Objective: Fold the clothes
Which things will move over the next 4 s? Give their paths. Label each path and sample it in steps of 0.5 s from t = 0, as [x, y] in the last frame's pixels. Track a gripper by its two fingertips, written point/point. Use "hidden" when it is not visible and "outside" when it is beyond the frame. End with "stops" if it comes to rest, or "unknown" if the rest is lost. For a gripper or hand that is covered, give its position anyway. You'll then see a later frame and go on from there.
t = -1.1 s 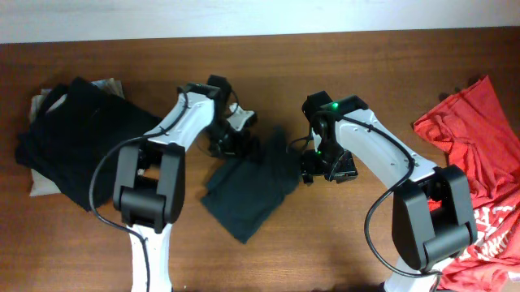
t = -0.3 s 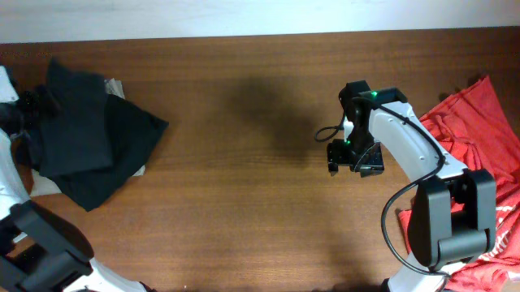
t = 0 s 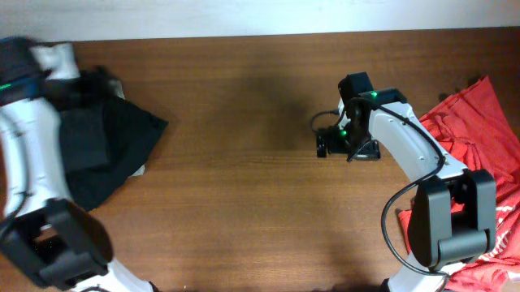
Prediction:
robot's left gripper: [78, 99]/[111, 82] [122, 158]/[171, 158] [127, 229]/[175, 229] [128, 229]/[175, 229] [128, 213]/[176, 213] [142, 184]/[186, 187] stops
robot's right gripper: [321, 157]/[357, 159] [365, 151]/[410, 152] [383, 207]/[430, 208] [374, 175]/[416, 178] stops

